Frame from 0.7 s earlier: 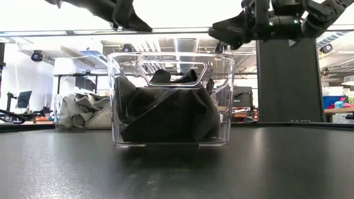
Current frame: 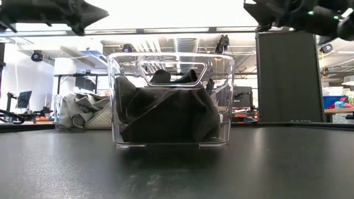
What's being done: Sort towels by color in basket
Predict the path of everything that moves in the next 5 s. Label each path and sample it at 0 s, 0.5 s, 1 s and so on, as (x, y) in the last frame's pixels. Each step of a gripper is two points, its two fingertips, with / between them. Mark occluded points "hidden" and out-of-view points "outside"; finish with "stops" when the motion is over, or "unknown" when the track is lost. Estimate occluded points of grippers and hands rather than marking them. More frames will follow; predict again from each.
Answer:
left gripper: (108, 14)/(108, 13) (100, 21)/(99, 19) (91, 27)/(90, 24) (92, 30)/(91, 28) (93, 38)/(93, 35) (95, 41)/(95, 38) (97, 45)/(96, 42) (99, 49)/(98, 46) (100, 53)/(99, 51) (101, 56)/(100, 54) (101, 59)/(101, 57)
right gripper: (243, 6)/(251, 0) outside outside (281, 12)/(293, 6) (275, 30)/(287, 25) stops

